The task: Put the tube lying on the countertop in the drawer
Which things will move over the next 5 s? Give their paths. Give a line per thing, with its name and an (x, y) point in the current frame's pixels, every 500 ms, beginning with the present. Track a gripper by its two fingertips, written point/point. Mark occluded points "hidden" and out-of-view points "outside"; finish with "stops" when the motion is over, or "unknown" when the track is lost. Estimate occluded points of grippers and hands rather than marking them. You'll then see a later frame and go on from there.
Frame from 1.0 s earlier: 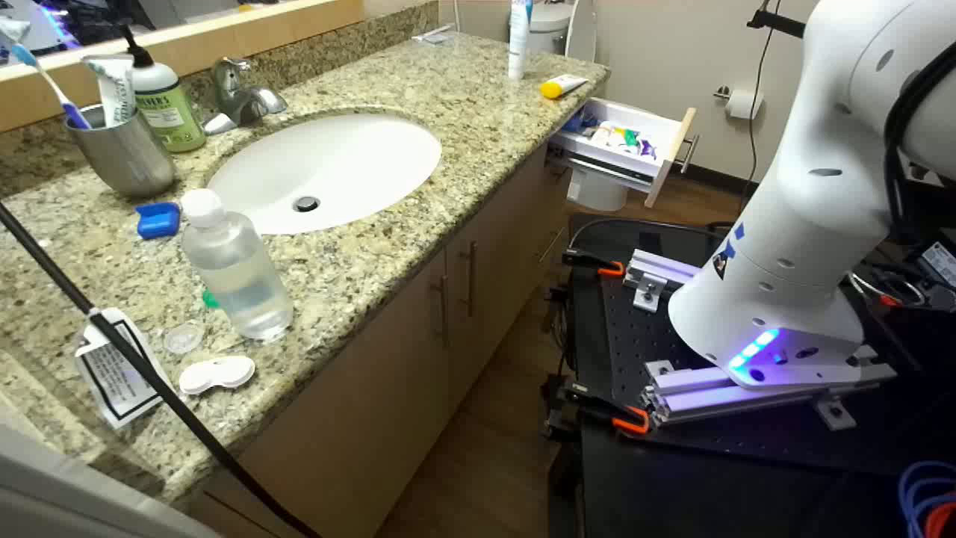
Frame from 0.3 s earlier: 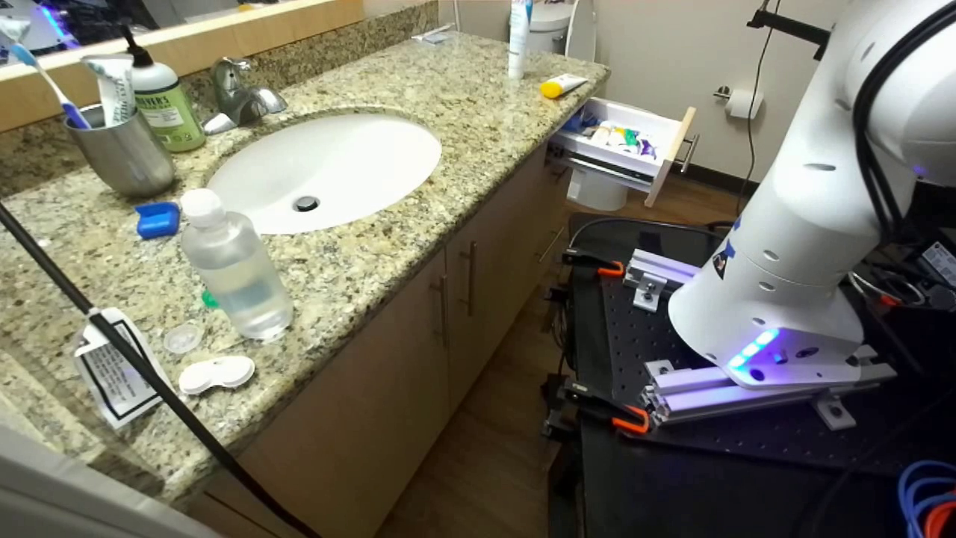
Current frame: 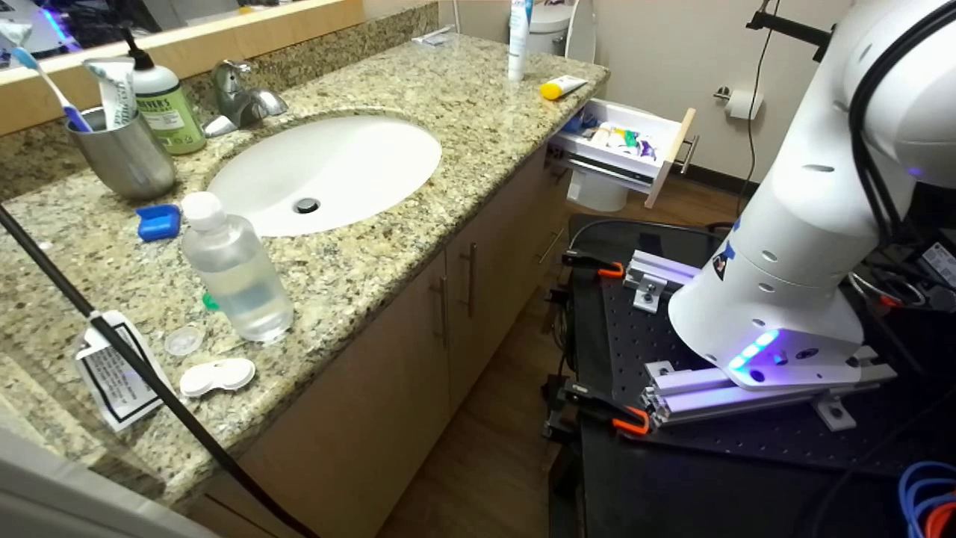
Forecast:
black robot gripper: outside outside outside outside outside (547, 41)/(593, 45) (548, 49)/(591, 54) (548, 57)/(588, 62) (545, 68)/(585, 71) (542, 78)/(582, 81) (546, 81)/(578, 83)

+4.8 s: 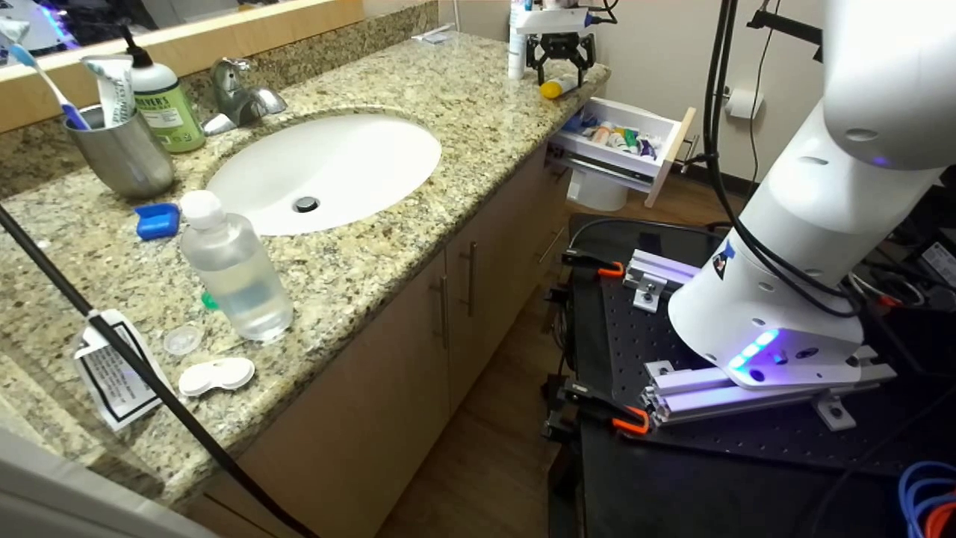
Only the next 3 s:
white tube with yellow cap: (563, 85) (565, 78) (568, 72) (603, 63) (637, 54) (632, 88) (609, 134)
black robot gripper: (541, 84)/(580, 87) (553, 76)/(577, 78) (566, 69)/(574, 70) (599, 58)/(608, 59) (632, 48)/(643, 48) (635, 47)/(655, 45) (621, 52)/(653, 48)

